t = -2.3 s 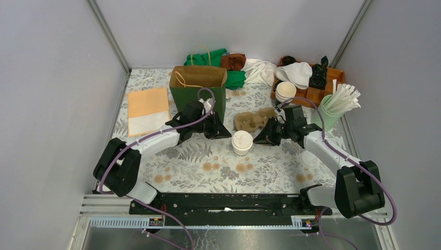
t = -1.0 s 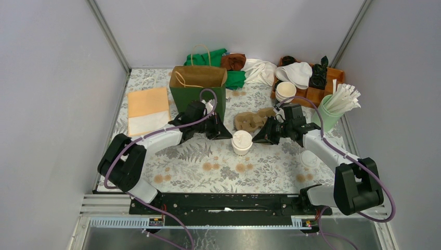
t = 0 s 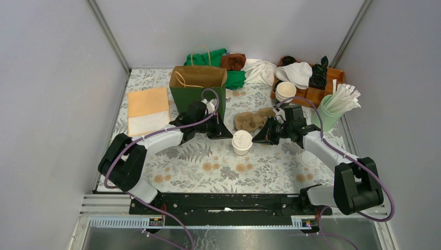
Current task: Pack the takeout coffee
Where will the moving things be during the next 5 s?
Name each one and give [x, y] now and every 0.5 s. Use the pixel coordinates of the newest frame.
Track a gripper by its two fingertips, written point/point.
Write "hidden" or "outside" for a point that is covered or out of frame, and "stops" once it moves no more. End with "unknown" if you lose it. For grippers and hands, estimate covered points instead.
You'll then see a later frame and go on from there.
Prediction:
left gripper: [233, 136]/[229, 138] [234, 132]/[230, 134] [235, 128]/[231, 130] [235, 125]/[232, 127] [234, 126]/[231, 128] [235, 129]/[232, 131] [236, 131]/[232, 133] [235, 131]/[231, 134] [233, 131]/[229, 133] [223, 122]/[219, 125] [179, 74]/[171, 81]
right gripper: [252, 140]/[255, 143] [253, 142]/[257, 146] [254, 144]/[258, 149] [255, 146]/[259, 151] [253, 145]/[257, 149] [252, 143]/[256, 147] [251, 142]/[255, 146] [251, 142]/[254, 146] [252, 137]/[258, 141] [254, 122]/[266, 128] [249, 104]/[266, 109]

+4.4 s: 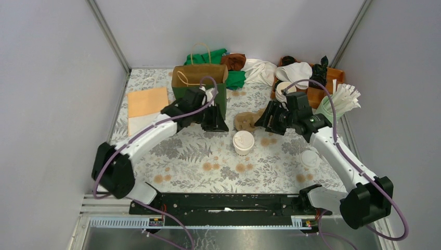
green paper bag: [200, 92] [200, 92] [200, 92] [204, 93] [204, 102] [202, 111] [201, 118] [203, 130] [202, 124] [202, 118] [203, 117]
dark brown cardboard cup carrier: hidden hidden hidden hidden [201, 116] [201, 117] [199, 123] [202, 126] [201, 123] stops
left gripper: [229, 129]/[226, 131] [180, 74]/[171, 82] [175, 72]/[168, 76] [179, 79]/[175, 83] [179, 100]/[177, 106] [178, 120]/[176, 127] [175, 127]/[173, 135] [176, 136]/[173, 142] [175, 130]/[172, 135] [176, 126]/[173, 130] [177, 125]/[174, 129]
right gripper: [255, 124]/[266, 131] [249, 104]/[266, 109] [249, 104]/[266, 109] [246, 111]/[264, 113] [241, 111]/[258, 113] [228, 100]/[237, 105] [225, 103]/[231, 107] [232, 120]/[239, 123] [232, 126]/[247, 126] [248, 144]/[261, 142] [239, 144]/[253, 140]

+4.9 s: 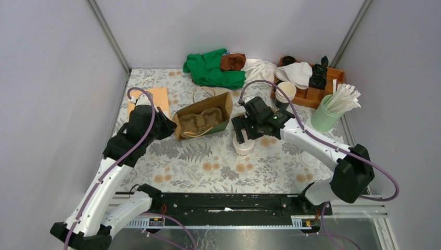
white lidded coffee cup: [243, 142] [243, 143] [243, 143] [243, 144] [243, 144] [243, 141] [245, 134] [246, 126] [242, 115] [235, 102] [231, 108]
green paper bag: [203, 117] [202, 116] [202, 116] [202, 116] [202, 116] [202, 116] [202, 116] [202, 115] [207, 120] [214, 127] [218, 128]
left gripper: [177, 125]/[174, 129] [177, 125]/[175, 129] [178, 124]/[175, 129] [178, 124]/[175, 128] [177, 123]/[175, 128] [178, 122]/[176, 126] [180, 119]/[177, 123] [181, 116]/[179, 120] [187, 118]/[184, 122] [194, 123]/[190, 126] [198, 122]/[195, 125]
right gripper: [239, 144]/[253, 140] [238, 146]/[252, 141] [237, 148]/[250, 142] [237, 150]/[250, 143] [237, 149]/[250, 143] [238, 147]/[251, 141] [241, 141]/[254, 135] [245, 135]/[258, 129] [243, 123]/[254, 122] [239, 108]/[249, 115] [233, 112]/[244, 121]

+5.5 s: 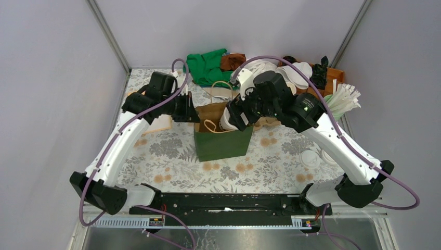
white lidded coffee cup: [230, 118] [226, 121] [228, 121] [229, 121] [229, 122] [231, 125] [234, 128] [236, 130] [236, 131] [237, 132] [241, 136]
green paper bag: [223, 132] [224, 129] [224, 128] [225, 128] [226, 128] [227, 130] [228, 132] [229, 134] [229, 134] [230, 135] [233, 132]
left gripper: [201, 119]/[197, 122] [206, 99]/[202, 102] [206, 92]/[202, 95] [206, 99]/[201, 103] [209, 109]/[203, 115] [209, 113]/[203, 117] [208, 116]/[204, 119] [210, 109]/[203, 113] [210, 100]/[205, 103] [212, 98]/[207, 102] [217, 100]/[211, 106]
right gripper: [231, 121]/[242, 131] [225, 124]/[237, 132] [224, 123]/[236, 132] [225, 126]/[237, 129] [225, 132]/[238, 126] [225, 133]/[239, 127] [227, 135]/[241, 128] [228, 137]/[243, 130] [229, 138]/[244, 131] [230, 140]/[245, 132] [236, 144]/[249, 137]

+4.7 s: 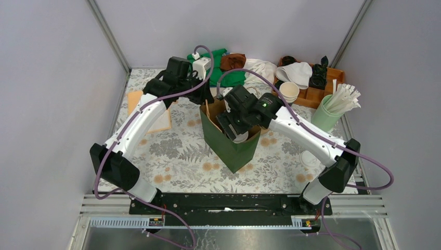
white lidded coffee cup: [238, 133] [245, 139] [244, 139] [241, 140] [237, 140] [239, 141] stops
tan cardboard cup carrier: [256, 124] hidden [266, 119] stops
left gripper: [214, 101]/[208, 104] [219, 100]/[213, 107] [219, 105]/[212, 112] [218, 112]/[210, 120] [212, 115]/[207, 122] [217, 112]/[210, 119] [220, 112]/[214, 119] [222, 117]/[216, 122] [224, 120]/[218, 124] [226, 114]/[220, 118] [229, 110]/[223, 115]
right gripper: [231, 140]/[245, 133] [240, 147]/[253, 140] [243, 150]/[254, 143] [240, 153]/[251, 146] [238, 154]/[247, 147] [238, 155]/[248, 148] [238, 154]/[248, 147] [238, 150]/[247, 143] [237, 147]/[247, 140] stops

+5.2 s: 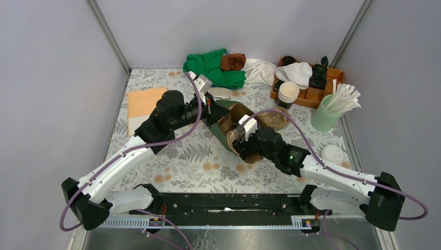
green paper bag: [237, 131] [238, 129] [238, 128] [237, 128] [236, 127] [235, 128] [234, 129] [234, 132] [233, 137] [230, 135] [229, 134]
dark brown cardboard cup carrier: [234, 130] [234, 129] [233, 128] [233, 128] [233, 129] [233, 130] [232, 131] [232, 135] [231, 139] [229, 139] hidden
left gripper: [230, 110]/[224, 115] [229, 110]/[223, 115] [227, 112]/[221, 116] [225, 114]/[219, 119] [223, 116]/[218, 120] [222, 115]/[217, 119] [221, 114]/[216, 118] [220, 117]/[215, 120] [217, 119]/[213, 122] [211, 111]/[207, 114] [206, 107]/[202, 111]
right gripper: [236, 148]/[248, 139] [237, 147]/[248, 137] [240, 144]/[250, 134] [238, 143]/[248, 134] [236, 143]/[248, 133] [236, 142]/[248, 134] [236, 142]/[248, 134] [236, 142]/[249, 136] [233, 142]/[246, 138] [227, 137]/[240, 137] [224, 134]/[238, 137]

